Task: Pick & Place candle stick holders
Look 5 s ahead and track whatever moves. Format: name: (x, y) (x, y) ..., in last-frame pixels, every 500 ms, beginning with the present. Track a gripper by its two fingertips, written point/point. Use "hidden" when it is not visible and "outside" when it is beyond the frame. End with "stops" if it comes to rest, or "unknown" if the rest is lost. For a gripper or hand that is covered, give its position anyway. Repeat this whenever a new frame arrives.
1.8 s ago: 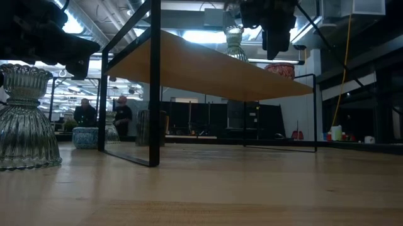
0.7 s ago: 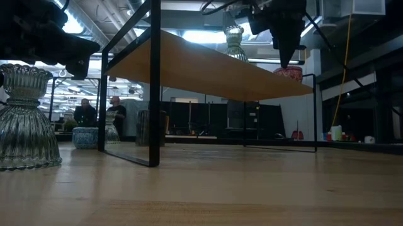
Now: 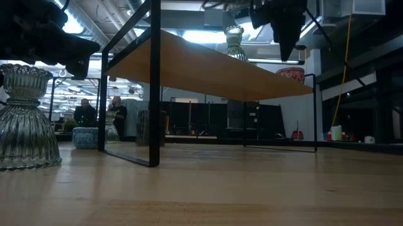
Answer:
robot's right gripper: (283, 61)/(283, 61) (287, 43)/(287, 43) (314, 45)/(314, 45) (343, 50)/(343, 50) (391, 32)/(387, 34) outside outside outside outside outside outside

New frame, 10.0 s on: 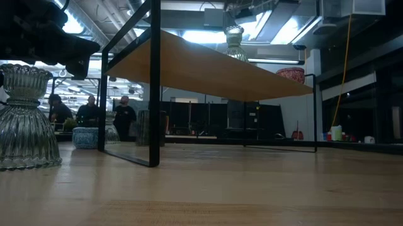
silver ribbed candle holder: hidden hidden hidden hidden hidden (393, 18) (370, 14) (292, 11) (236, 10) (218, 12) (200, 13)

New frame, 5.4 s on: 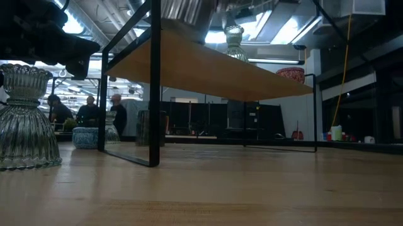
robot's right gripper: outside/(183, 4) outside/(182, 12) outside/(182, 12) outside/(180, 16) outside/(175, 13) outside/(174, 12) outside/(168, 8) outside outside outside outside

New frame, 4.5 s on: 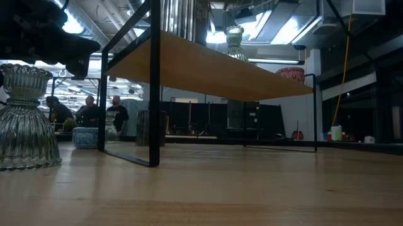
robot's right gripper: outside outside outside outside outside (240, 3)/(239, 7) (257, 11)/(256, 13) (292, 8)/(290, 10) (314, 27)/(313, 28) (319, 43)/(318, 43) (326, 40)/(326, 40)

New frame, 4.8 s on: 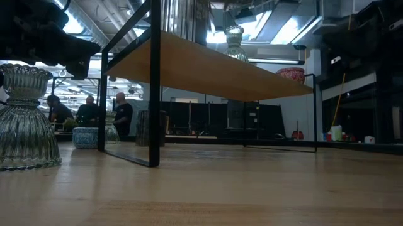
robot's left gripper: (98, 48)/(97, 48) (98, 48)/(97, 48) (98, 48)/(97, 48) (98, 48)/(97, 48) (98, 48)/(97, 48) (98, 48)/(97, 48) (98, 48)/(97, 48) (98, 48)/(97, 48) (97, 30)/(96, 30) (99, 5)/(99, 5) outside
robot's right gripper: (323, 37)/(323, 38) (329, 46)/(329, 47) (332, 45)/(332, 45) stops

